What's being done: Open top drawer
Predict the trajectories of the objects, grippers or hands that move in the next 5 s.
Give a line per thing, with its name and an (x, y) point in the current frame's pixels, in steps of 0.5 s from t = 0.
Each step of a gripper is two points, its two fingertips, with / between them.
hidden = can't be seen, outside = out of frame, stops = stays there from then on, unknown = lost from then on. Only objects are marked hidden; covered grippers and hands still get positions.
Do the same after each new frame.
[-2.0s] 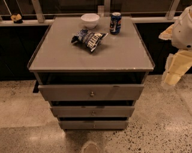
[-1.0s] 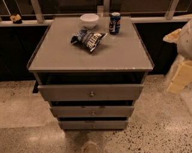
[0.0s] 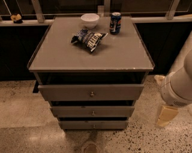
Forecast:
robot gripper: (155, 77)/(160, 126) (151, 83)/(156, 128) (151, 86)/(156, 128) (149, 87)/(154, 128) (139, 88)/(146, 126) (131, 88)/(138, 124) (126, 85)/(131, 122) (125, 85)/(130, 121) (123, 83)/(126, 117) (120, 80)/(123, 113) (119, 80)/(122, 111)

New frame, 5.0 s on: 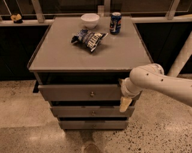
gray top drawer: (91, 85) (91, 85) (91, 85) (91, 86) (91, 86) (91, 87) (91, 88) stops
robot gripper: (119, 80)/(122, 111) (119, 81)/(120, 104) (118, 82)/(119, 96) (118, 83)/(119, 95) (118, 84)/(119, 95) (119, 85)/(119, 96) (119, 86)/(120, 98) (119, 87)/(120, 99) (119, 88)/(120, 100) stops

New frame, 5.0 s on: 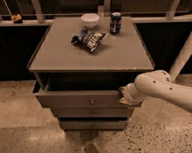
gray top drawer: (91, 89) (91, 90) (91, 91) (91, 91) (91, 92) (91, 93) (91, 94) (91, 94) (91, 95) (91, 96) (91, 97)
robot gripper: (119, 89)/(120, 101) (120, 90)/(120, 103) (120, 92)/(121, 104) (120, 92)/(121, 105) (120, 94)/(121, 106) (121, 94)/(121, 107) (121, 95)/(122, 108) (121, 96)/(122, 109) (121, 97)/(122, 110) (121, 99)/(122, 112) (121, 102)/(122, 115)

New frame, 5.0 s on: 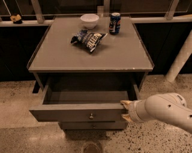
gray top drawer: (91, 97) (91, 98) (91, 99) (91, 99) (91, 100) (90, 100) (90, 100) (91, 101) (91, 102) stops
robot gripper: (121, 102)/(122, 115) (121, 103)/(122, 117) (122, 104)/(123, 118) (122, 105)/(123, 119) (122, 106)/(123, 120) (122, 106)/(123, 120) (122, 107)/(123, 121) (122, 108)/(123, 122) (122, 108)/(123, 123) (122, 109)/(123, 124) (122, 110)/(123, 125)

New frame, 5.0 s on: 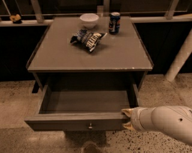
robot gripper: (122, 110)/(123, 125) (123, 111)/(124, 125) (123, 111)/(124, 125) (123, 111)/(124, 125) (125, 113)/(126, 127) (126, 114)/(126, 128) (126, 114)/(125, 129) (126, 115)/(126, 129) (126, 115)/(126, 130) (126, 115)/(126, 131) (126, 116)/(126, 132)

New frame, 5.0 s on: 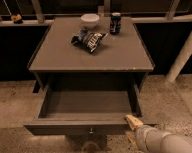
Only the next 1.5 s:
robot gripper: (126, 116)/(126, 132) (126, 116)/(126, 132) (126, 116)/(127, 138) (126, 116)/(128, 145)

